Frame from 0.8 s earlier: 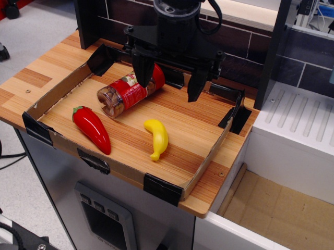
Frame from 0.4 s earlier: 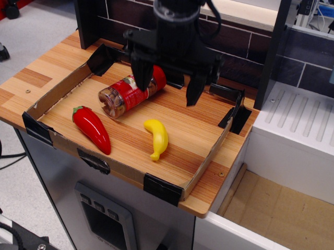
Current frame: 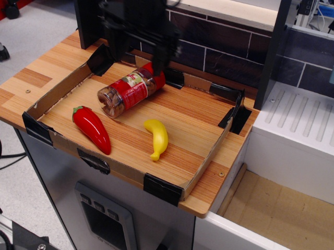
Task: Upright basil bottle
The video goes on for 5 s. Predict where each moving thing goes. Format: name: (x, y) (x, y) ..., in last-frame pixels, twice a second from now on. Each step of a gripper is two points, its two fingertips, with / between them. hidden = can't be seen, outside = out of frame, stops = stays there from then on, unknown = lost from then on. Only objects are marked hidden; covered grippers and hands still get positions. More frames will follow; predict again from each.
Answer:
red-capped spice bottle: (131, 90) (130, 89) (129, 88) (129, 88) (129, 88) (130, 89) (134, 74) (136, 64) (142, 57) (146, 60) (149, 65)
black two-finger gripper: (118, 60)/(158, 76) (131, 50)/(163, 67) (140, 52)/(166, 69) (136, 58)/(163, 76) (135, 69)/(161, 88) (137, 74)/(161, 92) (139, 54)/(164, 72) (135, 41)/(160, 57) (135, 33)/(159, 47) (137, 35)/(161, 49) (140, 25)/(169, 40)

